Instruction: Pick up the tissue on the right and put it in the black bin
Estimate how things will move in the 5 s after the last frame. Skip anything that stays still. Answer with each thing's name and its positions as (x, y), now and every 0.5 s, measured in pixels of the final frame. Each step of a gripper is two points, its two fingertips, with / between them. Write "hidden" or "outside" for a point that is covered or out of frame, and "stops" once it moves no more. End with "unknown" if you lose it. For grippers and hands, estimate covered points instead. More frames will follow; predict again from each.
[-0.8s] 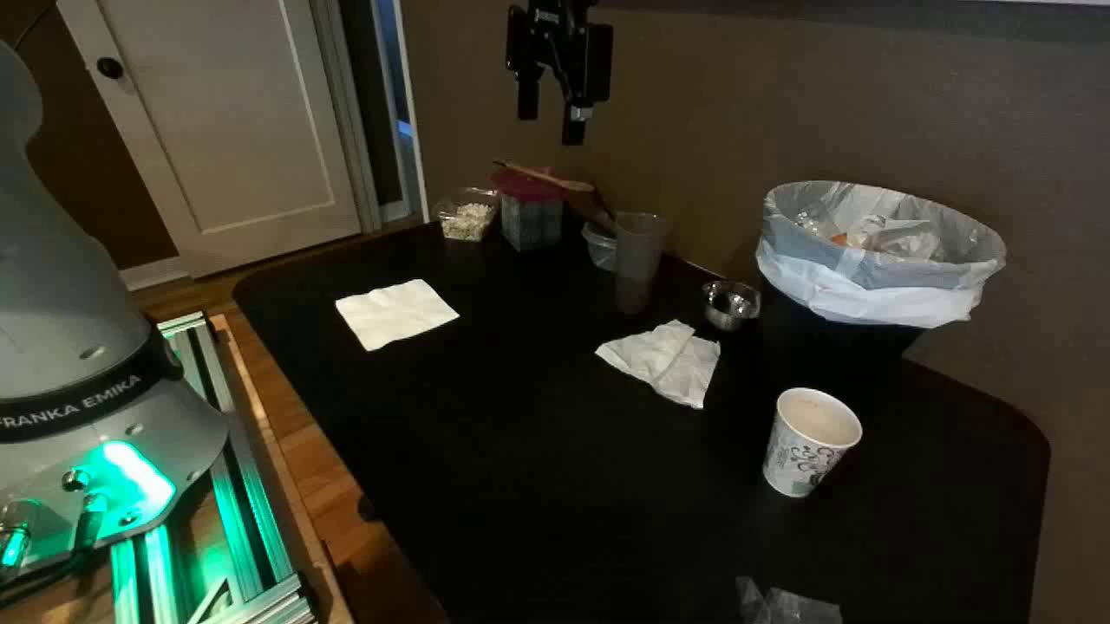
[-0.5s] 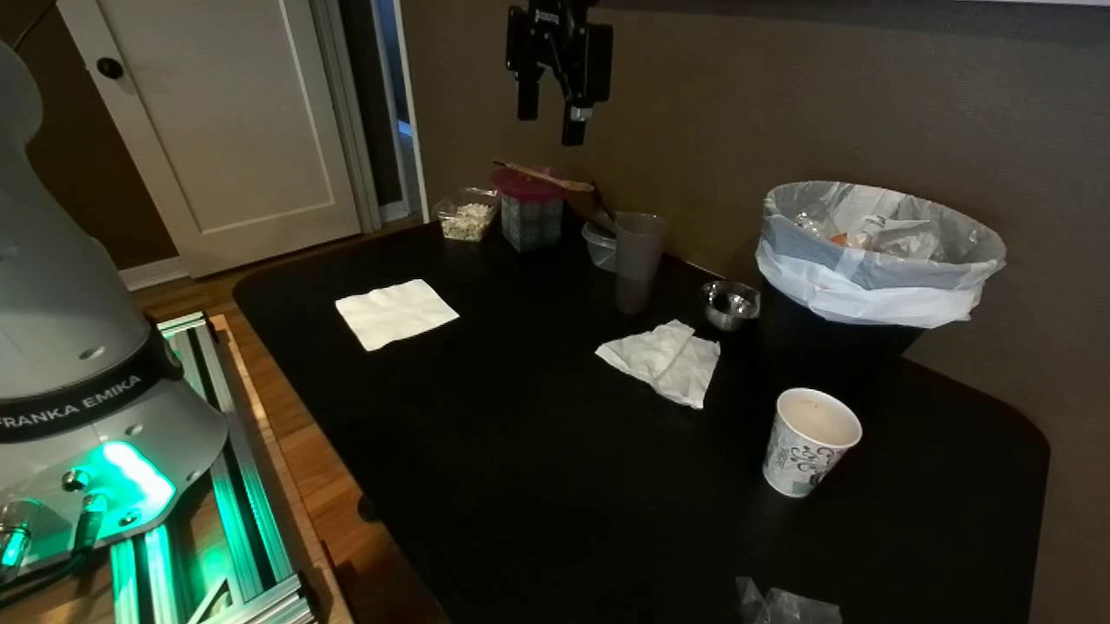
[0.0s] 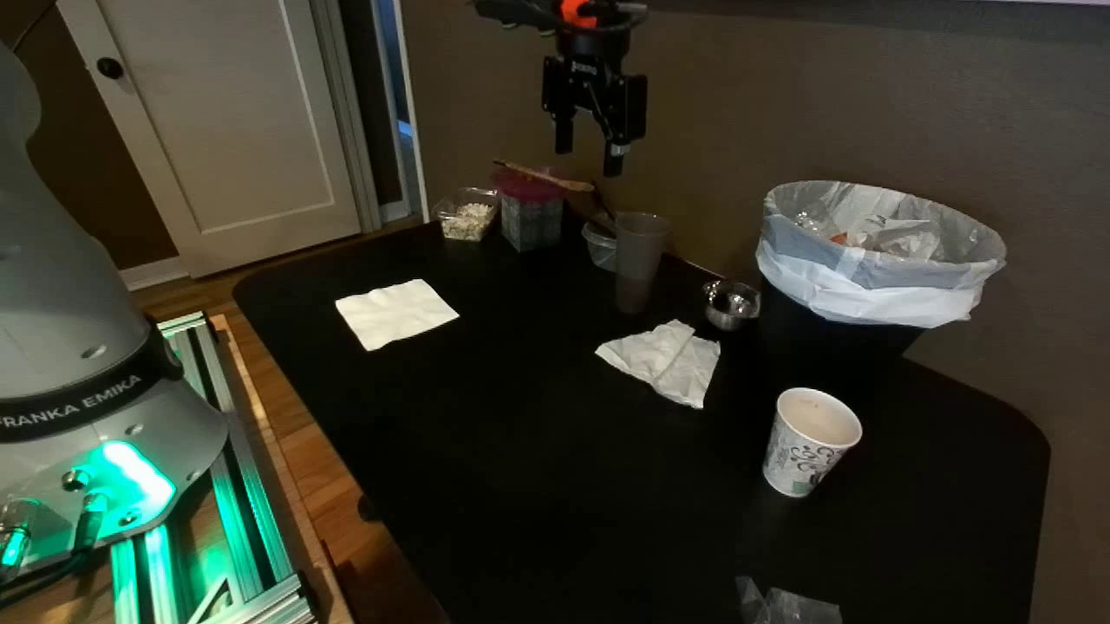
crumpled white tissue: (663, 362) (663, 362) (663, 362) (663, 362) (665, 366) (660, 360) (686, 271) (729, 142) (795, 79) (863, 159) (869, 211)
gripper: (612, 175)/(566, 155) (670, 245)/(624, 225) (698, 304)/(656, 282) (697, 348)/(661, 323) (692, 377)/(665, 356) (668, 362)/(661, 356) (675, 301)/(674, 300) (692, 139)/(691, 139) (808, 47)/(807, 47) (866, 147)/(865, 147) (882, 223)/(864, 218)

